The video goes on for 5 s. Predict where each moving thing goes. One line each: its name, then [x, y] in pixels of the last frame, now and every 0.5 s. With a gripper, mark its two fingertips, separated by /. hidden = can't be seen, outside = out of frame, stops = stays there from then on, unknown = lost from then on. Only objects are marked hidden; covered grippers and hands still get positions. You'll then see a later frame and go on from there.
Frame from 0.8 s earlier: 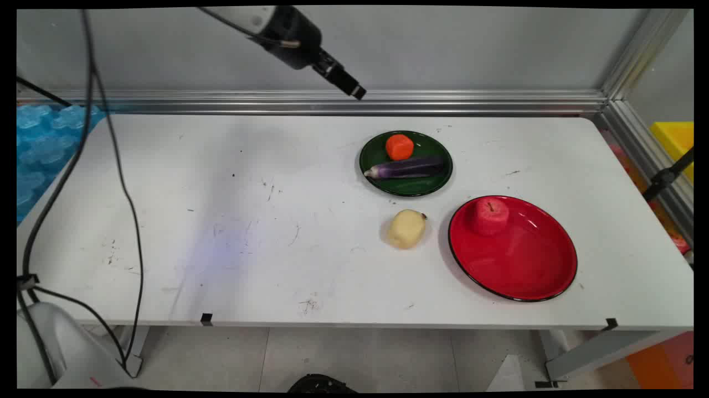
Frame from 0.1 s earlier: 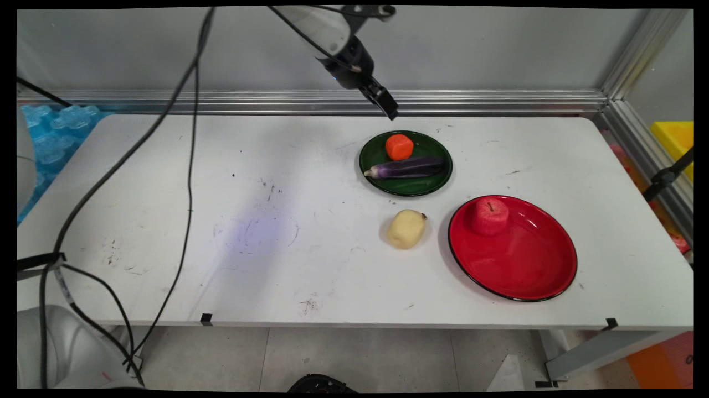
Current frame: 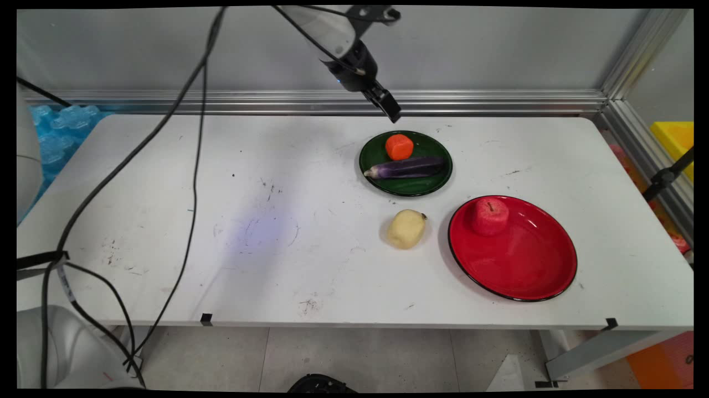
orange fruit: [400, 147] [400, 147] [400, 147] [400, 147] [400, 147] [399, 144] [393, 127] [373, 125] [353, 144] [354, 169] [354, 191]
robot gripper: [394, 121]/[397, 108] [402, 135]/[403, 120] [407, 147]/[409, 130] [406, 148]/[408, 133] [404, 149]/[408, 136] [402, 147]/[406, 136] [396, 130]/[398, 119] [374, 131]/[376, 118] [353, 150]/[359, 136] [353, 177]/[359, 161] [353, 200]/[359, 184]

